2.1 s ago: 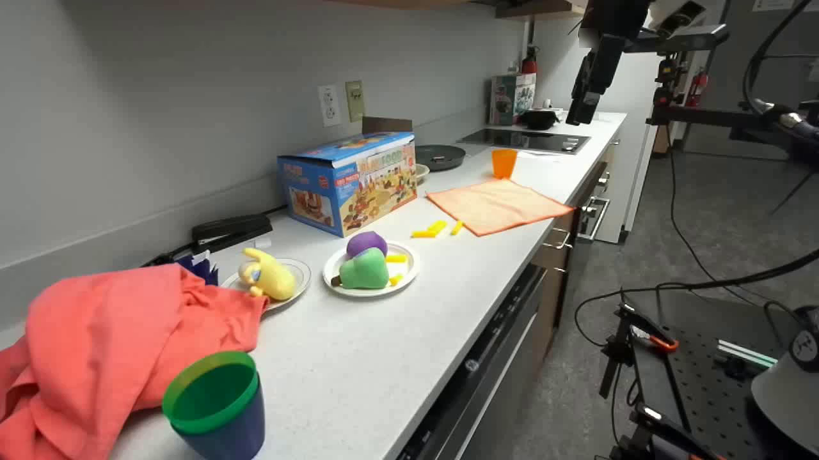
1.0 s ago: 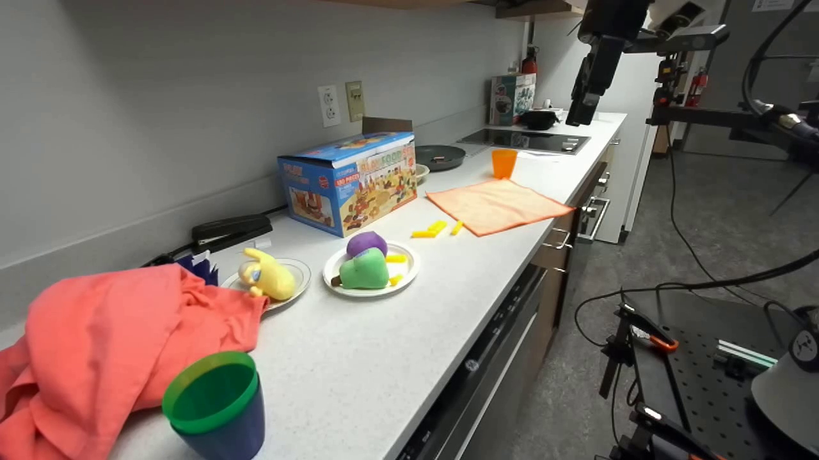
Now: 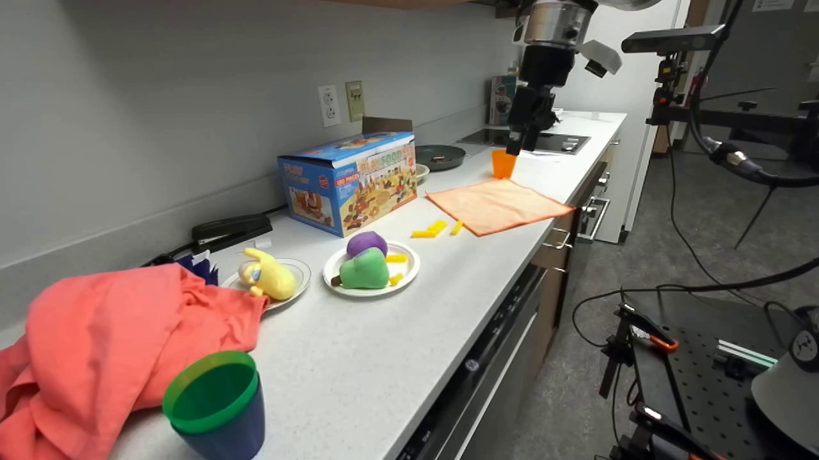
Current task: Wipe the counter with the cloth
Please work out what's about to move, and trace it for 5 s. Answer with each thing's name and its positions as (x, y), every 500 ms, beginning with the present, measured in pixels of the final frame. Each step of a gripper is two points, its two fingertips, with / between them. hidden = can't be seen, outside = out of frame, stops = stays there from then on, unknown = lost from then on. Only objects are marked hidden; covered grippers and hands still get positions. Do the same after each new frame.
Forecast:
orange cloth: (498, 206) (498, 206) (498, 206) (498, 206) (498, 206) (498, 206) (498, 206) (498, 206) (494, 206) (484, 208) (474, 210)
gripper: (528, 149)/(514, 154) (518, 154)/(500, 158) (518, 157)/(496, 161) (514, 168)/(487, 171) (508, 177)/(481, 183) (496, 183)/(469, 190) (497, 185)/(470, 192) (487, 195)/(460, 203) (475, 202)/(449, 211) (464, 203)/(452, 206) (447, 207)/(446, 208)

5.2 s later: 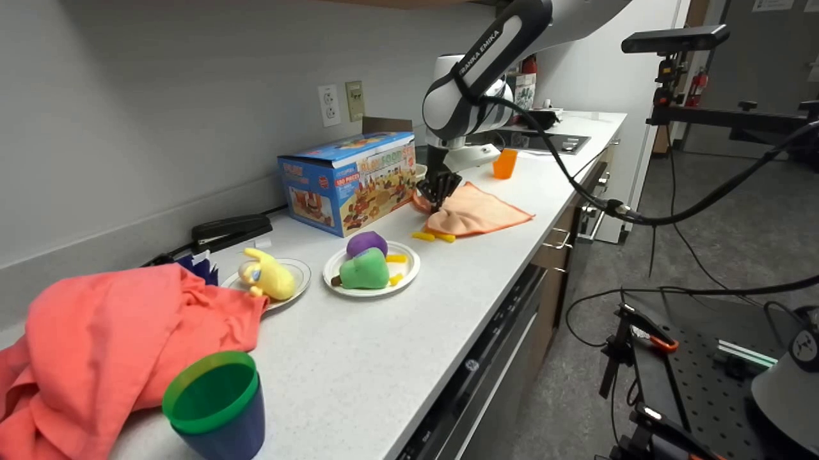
orange cloth: (470, 211) (454, 222) (438, 233) (425, 242) (447, 227) (469, 213) (468, 212) (460, 216) (461, 212) (466, 217) (456, 232)
white paper plate: (371, 268) (368, 273) (364, 278) stops
green plush pear: (363, 271) (356, 276) (349, 281) (342, 286) stops
yellow toy fry: (424, 236) hidden hidden hidden hidden (403, 256) stops
yellow toy fry: hidden hidden hidden hidden hidden (434, 235) (427, 241) (419, 246) (417, 248) (417, 249) (415, 257)
yellow toy fry: (444, 236) (437, 252) (430, 267) (424, 281) stops
yellow toy fry: (395, 258) (393, 264) (391, 269) stops
yellow toy fry: (395, 280) (389, 286) (382, 293) (376, 299) stops
gripper: (437, 212)/(436, 212) (414, 225)/(413, 226) (397, 243)/(396, 243) (391, 249)/(390, 249) (416, 228)/(415, 228) (444, 210)/(443, 211) (441, 211)/(440, 211) (427, 218)/(426, 219) (441, 183)/(440, 183) (453, 203)/(452, 203) (426, 228)/(425, 228)

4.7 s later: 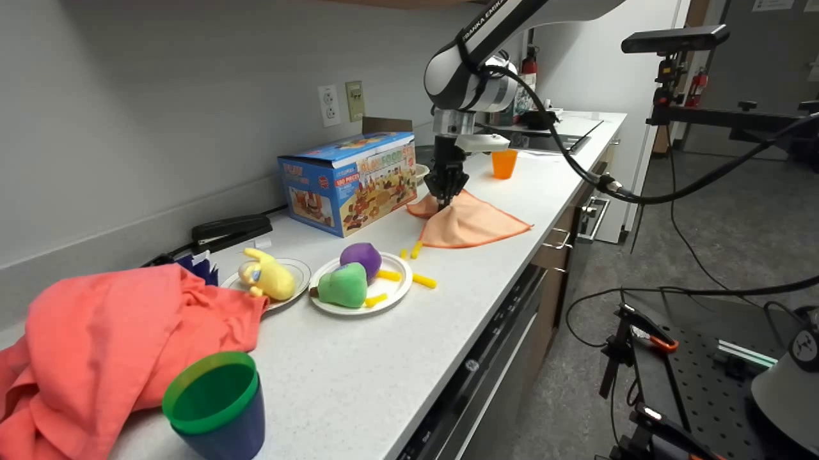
orange cloth: (468, 221) (450, 237) (445, 253) (440, 262) (444, 248) (448, 235) (449, 230) (449, 225) (458, 222) (477, 215) (495, 206)
yellow toy fry: (417, 249) (415, 261) hidden hidden hidden hidden hidden hidden hidden (450, 238) (450, 240)
gripper: (444, 213)/(444, 213) (422, 233)/(422, 234) (412, 249)/(411, 249) (396, 257)/(395, 257) (405, 240)/(405, 240) (445, 217)/(444, 217) (453, 205)/(453, 205) (436, 214)/(435, 214) (424, 227)/(424, 227) (455, 211)/(454, 211) (486, 199)/(485, 199)

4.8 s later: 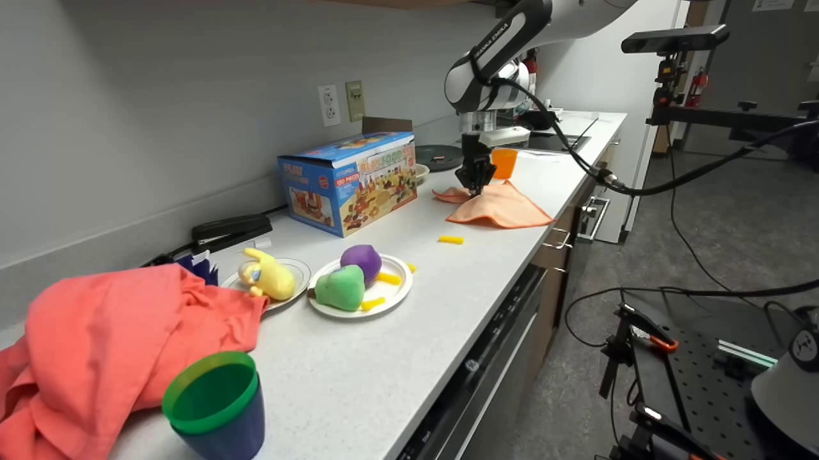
orange cloth: (495, 206) (495, 207) (470, 231) (447, 253) (462, 236) (488, 214) (483, 216) (479, 226) (480, 240) (476, 236) (473, 232)
yellow toy fry: (450, 240) (450, 240) (444, 267) (438, 292) stops
yellow toy fry: hidden hidden hidden hidden (444, 264) (446, 260) (447, 259) (447, 264) (450, 275) (451, 281) (453, 287)
gripper: (478, 201)/(477, 202) (479, 203)/(479, 203) (445, 229)/(444, 229) (418, 251)/(418, 252) (438, 233)/(437, 234) (469, 209)/(468, 209) (478, 203)/(477, 203) (452, 224)/(451, 224) (458, 241)/(457, 241) (455, 247)/(454, 247) (447, 230)/(446, 231)

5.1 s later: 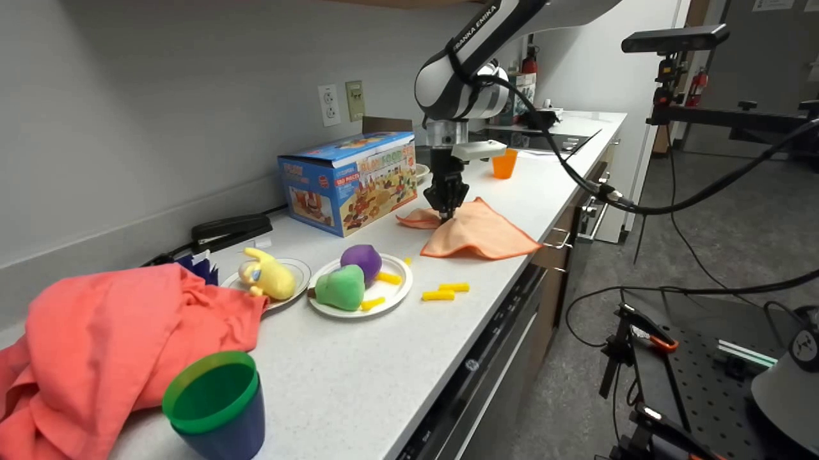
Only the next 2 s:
orange cloth: (472, 231) (476, 224) (480, 216) (484, 210) (484, 210)
gripper: (449, 227)/(448, 227) (467, 207)/(466, 207) (474, 193)/(458, 194) (475, 164)/(449, 168) (468, 148)/(445, 152)

